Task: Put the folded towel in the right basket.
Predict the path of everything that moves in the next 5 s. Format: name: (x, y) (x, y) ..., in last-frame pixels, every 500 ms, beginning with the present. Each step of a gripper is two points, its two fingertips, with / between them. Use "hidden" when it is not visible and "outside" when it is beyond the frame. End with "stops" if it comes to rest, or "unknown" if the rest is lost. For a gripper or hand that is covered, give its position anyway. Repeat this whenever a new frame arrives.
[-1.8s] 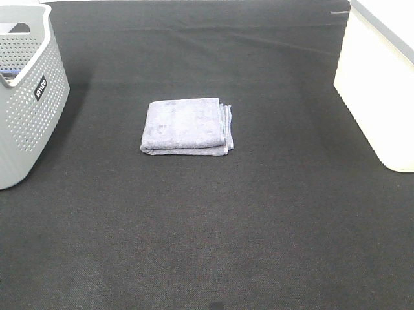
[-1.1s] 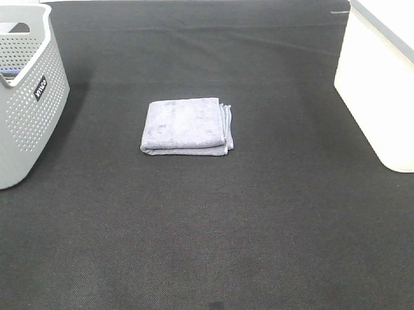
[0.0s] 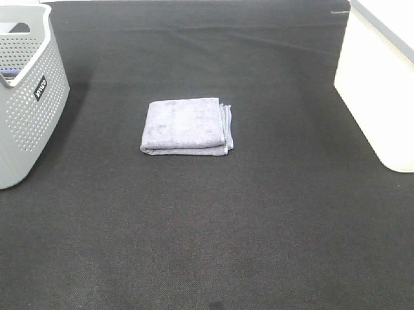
black robot gripper: outside outside outside outside outside outside outside outside (261, 52)/(297, 58) (238, 82)/(269, 93) (225, 110)/(252, 122)

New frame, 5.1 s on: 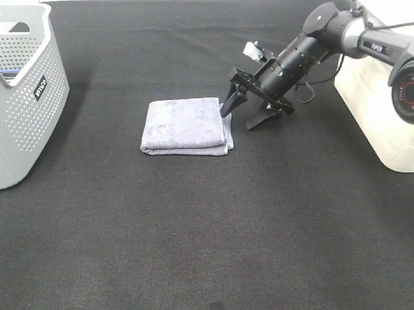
folded lavender towel: (187, 127) (187, 127) (187, 127) (187, 126) (188, 125) (189, 125) (190, 125) (193, 122) (223, 85) (293, 17) (376, 14)
black robot gripper: (223, 116)/(248, 129) (221, 120)/(237, 127) (219, 124)/(225, 126) (217, 116)/(222, 117) (215, 113)/(226, 118) (213, 113)/(232, 121) (211, 113)/(239, 125) (212, 119)/(217, 118) (218, 90)/(223, 90) outside outside

